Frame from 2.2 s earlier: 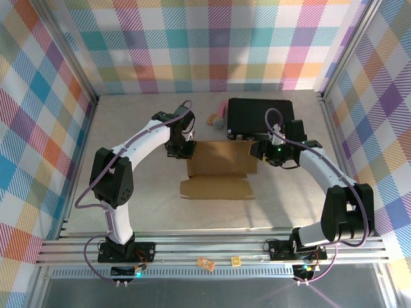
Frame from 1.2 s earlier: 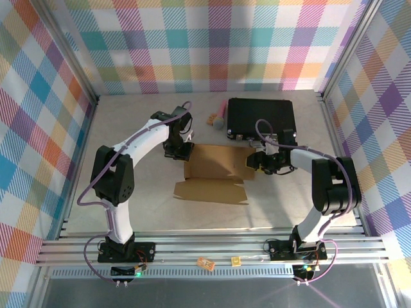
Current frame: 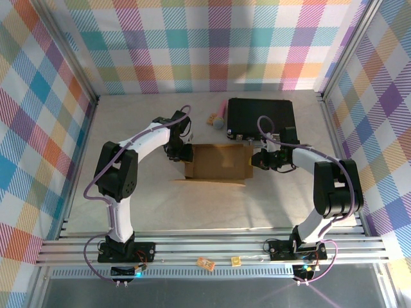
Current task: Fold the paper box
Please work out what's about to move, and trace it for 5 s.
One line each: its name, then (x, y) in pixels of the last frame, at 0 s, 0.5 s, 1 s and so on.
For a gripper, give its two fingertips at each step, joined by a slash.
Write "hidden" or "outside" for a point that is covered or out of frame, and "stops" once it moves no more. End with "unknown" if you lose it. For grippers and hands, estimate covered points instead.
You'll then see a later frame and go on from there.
brown cardboard box: (216, 164) (216, 163) (214, 166) (213, 166) (213, 163) (214, 160) (213, 160) (211, 161) (210, 160) (211, 157) (212, 157)
robot's left gripper: (186, 162)/(190, 162) (187, 162)/(188, 162) (183, 156)/(183, 156) (183, 159)/(187, 159) (183, 160)/(189, 160) (183, 161)/(189, 161) (185, 160)/(186, 160) (179, 156)/(179, 156) (184, 156)/(185, 156) (182, 153)/(183, 153) (185, 151)/(186, 151)
robot's right gripper: (249, 163)/(249, 163) (250, 162)/(250, 162) (250, 157)/(250, 157) (250, 156)/(250, 156) (249, 156)/(249, 156) (249, 158)/(249, 158) (249, 157)/(249, 157) (248, 155)/(248, 155) (249, 153)/(249, 153) (259, 138)/(267, 144) (238, 127)/(239, 141)

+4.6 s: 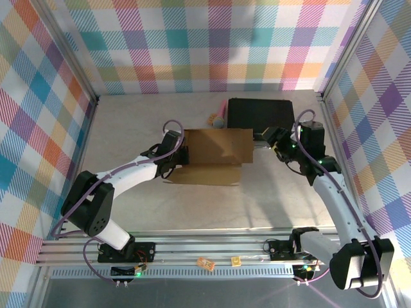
brown cardboard box: (211, 156) (213, 157) (214, 158) (215, 158) (215, 159) (214, 161) (214, 162) (214, 161) (215, 162) (215, 165) (216, 168)
robot's left gripper: (182, 153)/(182, 153) (185, 151)/(185, 151) (186, 151)/(186, 151) (187, 152)/(188, 152) (186, 153)/(186, 153) (184, 153)/(184, 153) (185, 153)/(185, 153) (186, 153)/(186, 153) (187, 153)/(187, 153) (189, 155)/(190, 155) (189, 158)/(192, 159)
robot's right gripper: (263, 135)/(269, 144) (236, 126)/(237, 139) (230, 128)/(230, 136) (227, 130)/(227, 138) (219, 128)/(219, 135) (224, 124)/(223, 136) (223, 127)/(223, 139) (218, 129)/(218, 135) (219, 133)/(219, 133) (222, 135)/(222, 135) (221, 136)/(221, 136)

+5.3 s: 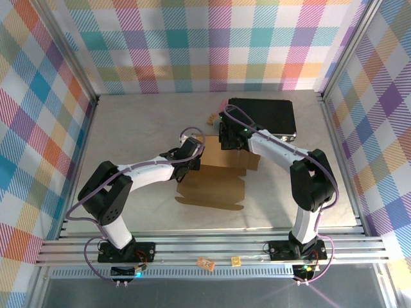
robot's left gripper: (188, 157)/(192, 157) (191, 152)/(191, 152) (189, 150)/(190, 150) (183, 152)/(191, 152) (185, 149)/(192, 149) (188, 147)/(189, 147) (179, 147)/(190, 147) (182, 147)/(193, 148) (188, 145)/(189, 146) (182, 143)/(195, 144) (187, 144)/(199, 145)

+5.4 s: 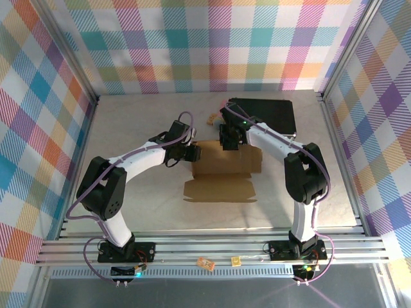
brown cardboard box: (223, 170) (221, 171) (219, 171) (217, 172) (214, 171) (209, 166) (204, 158) (206, 157) (207, 157) (205, 159) (205, 161)
robot's left gripper: (187, 152)/(197, 154) (191, 156)/(197, 157) (192, 153)/(193, 153) (190, 151)/(191, 151) (189, 150)/(190, 151) (179, 145)/(180, 145) (174, 136)/(175, 136) (176, 136)/(177, 136) (180, 130)/(181, 130) (178, 138)/(179, 138) (178, 138)/(179, 139)
robot's right gripper: (222, 141)/(222, 141) (222, 141)/(222, 141) (222, 140)/(222, 140) (222, 140)/(222, 140) (221, 140)/(221, 140) (242, 118)/(244, 133) (246, 109)/(251, 118) (236, 116)/(241, 124) (242, 130)/(252, 126) (241, 134)/(247, 124) (238, 139)/(243, 128)

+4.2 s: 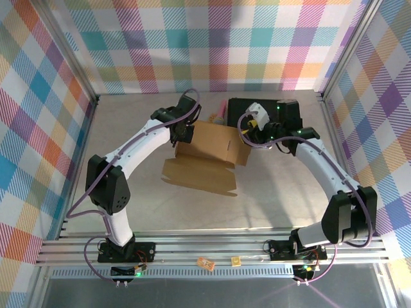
brown cardboard box: (205, 157) (205, 160) (205, 161) (205, 161) (205, 159) (204, 153) (208, 149) (211, 147) stops
robot's right gripper: (241, 134)/(249, 125) (240, 137)/(246, 126) (237, 141)/(241, 130) (238, 141)/(241, 134) (236, 133)/(236, 133) (228, 127)/(229, 127) (225, 122)/(225, 122) (213, 123)/(224, 125) (235, 100)/(245, 110) (231, 107)/(239, 117) (239, 106)/(248, 116)

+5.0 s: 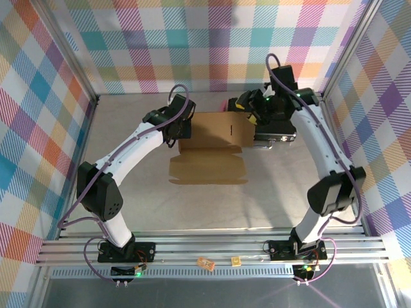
brown cardboard box: (211, 147) (211, 147) (211, 148) (211, 147) (211, 146) (210, 145) (210, 145) (206, 145) (203, 146) (205, 142) (206, 138)
robot's right gripper: (238, 106)/(248, 117) (231, 105)/(239, 115) (229, 112)/(234, 120) (230, 114)/(230, 114) (251, 134)/(254, 141) (237, 148)/(243, 157) (234, 144)/(239, 150) (231, 145)/(231, 146) (226, 146)/(226, 146) (221, 147)/(222, 147) (222, 113)/(237, 107)

